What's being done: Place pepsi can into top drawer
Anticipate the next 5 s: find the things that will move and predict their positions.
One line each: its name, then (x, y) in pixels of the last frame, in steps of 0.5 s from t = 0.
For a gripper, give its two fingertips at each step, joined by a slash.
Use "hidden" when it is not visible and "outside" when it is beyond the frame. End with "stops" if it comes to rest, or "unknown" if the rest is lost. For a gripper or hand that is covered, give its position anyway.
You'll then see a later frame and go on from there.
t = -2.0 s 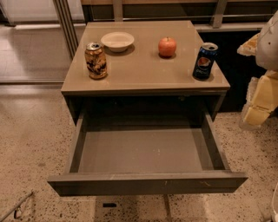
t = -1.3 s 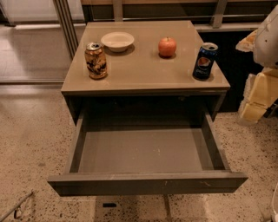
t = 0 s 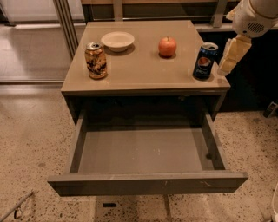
robot gripper: (221, 73)/(227, 17) (223, 80)/(233, 32) (225, 88)/(239, 46) (224, 86)/(238, 44) (220, 80)/(233, 41) (215, 76)/(226, 39) (210, 75)/(217, 38) (206, 76)/(211, 39) (202, 73)/(205, 44) (200, 69)/(202, 49) (200, 66)/(202, 50)

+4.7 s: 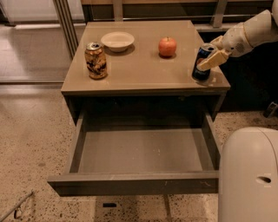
blue pepsi can: (204, 62) (204, 60) (205, 59) (205, 61) (201, 67) (203, 71) (200, 81) (188, 103) (177, 125) (176, 125) (170, 128)
robot gripper: (199, 67)/(202, 51) (200, 66)/(202, 49) (201, 64)/(202, 48) (201, 67)/(202, 50) (197, 73)/(199, 54) (199, 78)/(201, 58) (195, 88)/(198, 66) (183, 111)/(185, 87) (173, 132)/(174, 110) (172, 132)/(173, 110) (166, 135)/(166, 114)

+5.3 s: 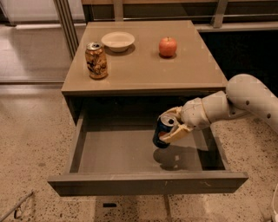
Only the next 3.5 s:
blue pepsi can: (164, 131) (162, 136) (164, 141) (165, 145) stops
robot gripper: (161, 138)/(160, 118) (160, 144)/(157, 123) (161, 148)/(158, 127) (162, 152)/(160, 131) (163, 152)/(160, 132) (163, 152)/(160, 132) (163, 152)/(160, 131) (172, 164)/(163, 118)

